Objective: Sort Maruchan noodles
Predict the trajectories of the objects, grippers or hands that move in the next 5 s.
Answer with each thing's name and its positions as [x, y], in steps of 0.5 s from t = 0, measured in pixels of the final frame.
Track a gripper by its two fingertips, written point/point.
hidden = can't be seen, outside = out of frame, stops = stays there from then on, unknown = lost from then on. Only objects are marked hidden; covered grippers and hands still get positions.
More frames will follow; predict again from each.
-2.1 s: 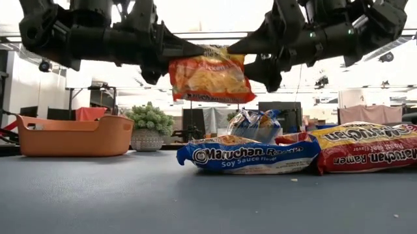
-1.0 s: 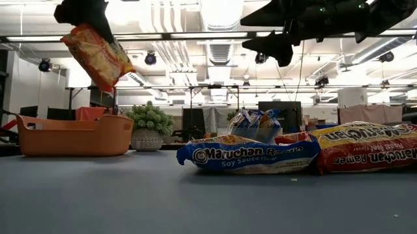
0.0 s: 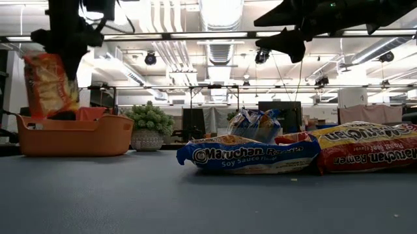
orange chicken ramen packet: [51, 86] [47, 101] [51, 111] [54, 117] [47, 123] stops
blue soy sauce ramen packet: [249, 155] [249, 155] [249, 155] [249, 155] [249, 155] [249, 155] [249, 155] [249, 155] [248, 155] [247, 156] [222, 151]
robot's left gripper: [64, 79]/[69, 80] [61, 93]/[66, 94] [65, 102]/[69, 104] [70, 105]/[75, 107] [65, 100]/[71, 104] [77, 92]/[82, 96] [146, 44]/[149, 39] [161, 40]/[163, 37] [163, 35]/[165, 30] [166, 25]/[168, 19] [166, 27]/[168, 21]
robot's right gripper: [254, 25]/[255, 43] [254, 25]/[255, 43] [254, 25]/[255, 43] [254, 27]/[255, 45] [254, 27]/[255, 45] [255, 32]/[256, 49] [252, 48]/[255, 65] [235, 58]/[235, 73] [226, 96]/[227, 108] [234, 134]/[234, 134] [202, 138]/[202, 138]

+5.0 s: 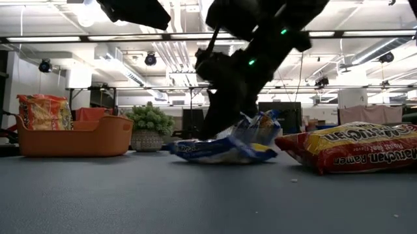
blue soy sauce ramen packet: [222, 151] [223, 150] [223, 150] [223, 150] [223, 150] [223, 150] [222, 150] [222, 150] [223, 148] [223, 146] [215, 130]
robot's left gripper: [166, 27]/[168, 21] [170, 52]/[172, 50] [190, 86]/[190, 87] [199, 111]/[199, 111] [194, 119]/[194, 119] [199, 115]/[199, 115] [200, 141]/[200, 141] [195, 148]/[195, 148] [192, 151]/[192, 151] [191, 152]/[191, 152] [189, 143]/[189, 143]
robot's right gripper: [202, 138]/[202, 138] [226, 110]/[226, 110] [254, 109]/[254, 109] [249, 119]/[249, 119] [239, 123]/[244, 128] [222, 132]/[237, 147] [223, 136]/[240, 152] [219, 132]/[234, 148] [210, 132]/[223, 149] [203, 133]/[212, 148] [205, 135]/[209, 142]

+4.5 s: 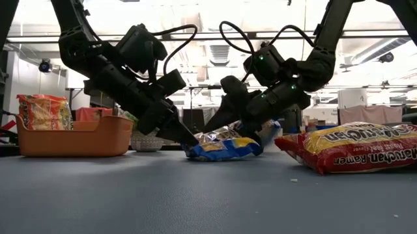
blue soy sauce ramen packet: [223, 146] [215, 130] [208, 114] [210, 110] [218, 114] [227, 118] [230, 124] [229, 128] stops
robot's left gripper: [191, 152]/[191, 152] [189, 143]/[189, 143] [182, 103]/[182, 103] [170, 53]/[170, 53] [166, 58]/[166, 58] [165, 62]/[165, 62] stops
robot's right gripper: [203, 133]/[212, 148] [205, 135]/[209, 142] [204, 118]/[205, 121] [214, 84]/[216, 86] [231, 85]/[233, 86] [227, 99]/[230, 99] [224, 113]/[227, 112] [220, 121]/[223, 120] [218, 106]/[229, 105] [224, 101]/[234, 105] [269, 97]/[276, 104]

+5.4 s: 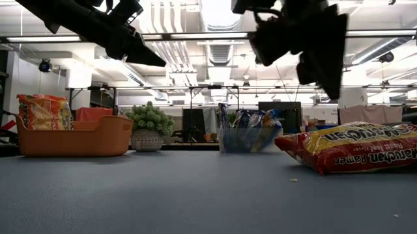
red roast beef ramen packet: [359, 148] [357, 149] [299, 148] [240, 147] [217, 147] [217, 147] [214, 144] [210, 140] [207, 137] [214, 141] [218, 144]
robot's left gripper: [164, 65]/[164, 65] [164, 64]/[164, 64] [165, 63]/[165, 63] [168, 67]/[168, 67] [179, 100]/[179, 100] [184, 132]/[184, 132] [183, 147]/[183, 147] [183, 147]/[183, 147] [184, 147]/[184, 147] [184, 146]/[184, 146] [200, 125]/[200, 125]
robot's right gripper: [337, 89]/[336, 97] [363, 121]/[362, 122] [252, 116]/[252, 116] [262, 116]/[262, 116] [260, 128]/[260, 128] [265, 127]/[273, 137] [252, 124]/[271, 141] [227, 126]/[243, 146] [216, 118]/[229, 137] [225, 115]/[242, 139] [235, 114]/[252, 135]

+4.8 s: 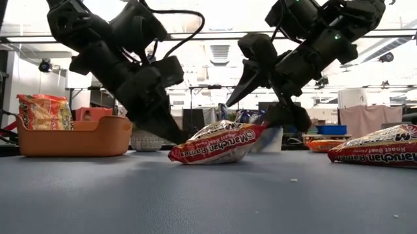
red roast beef ramen packet: [217, 143] [220, 144] [225, 148] [221, 147] [215, 142] [214, 141] [213, 141] [208, 138] [196, 133] [198, 136] [201, 130]
robot's left gripper: [186, 143]/[186, 143] [224, 122]/[224, 122] [231, 135]/[231, 135] [206, 125]/[206, 125] [194, 144]/[194, 144] [196, 144]/[196, 144] [195, 139]/[195, 139] [196, 75]/[196, 75] [200, 94]/[199, 84] [207, 119]/[207, 110] [206, 111]/[206, 110]
robot's right gripper: [229, 107]/[246, 131] [249, 111]/[264, 129] [255, 122]/[271, 144] [243, 126]/[258, 150] [233, 121]/[247, 147] [216, 126]/[230, 151] [217, 130]/[225, 143] [215, 125]/[217, 128] [206, 110]/[207, 112] [207, 114]/[208, 116] [203, 106]/[204, 112]

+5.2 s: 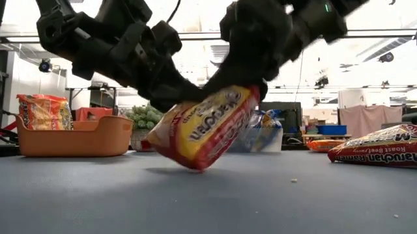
red roast beef ramen packet: [202, 127] [197, 70] [154, 31] [95, 123] [74, 161] [81, 162] [88, 161] [85, 161] [101, 148] [145, 150] [172, 151]
robot's left gripper: [207, 99]/[206, 98] [181, 20]/[181, 20] outside [113, 25]/[113, 25] [83, 100]/[83, 100] [117, 131]/[117, 131] [122, 84]/[122, 84] [102, 134]/[102, 134] [145, 145]/[145, 145] [174, 120]/[174, 120] [172, 115]/[172, 115]
robot's right gripper: [202, 90]/[206, 100] outside/[200, 12] outside [227, 65]/[229, 85] [197, 100]/[200, 114] [198, 87]/[200, 102] [191, 84]/[193, 97] [192, 88]/[192, 93] [194, 91]/[194, 92] [209, 109]/[209, 110] [212, 98]/[211, 98]

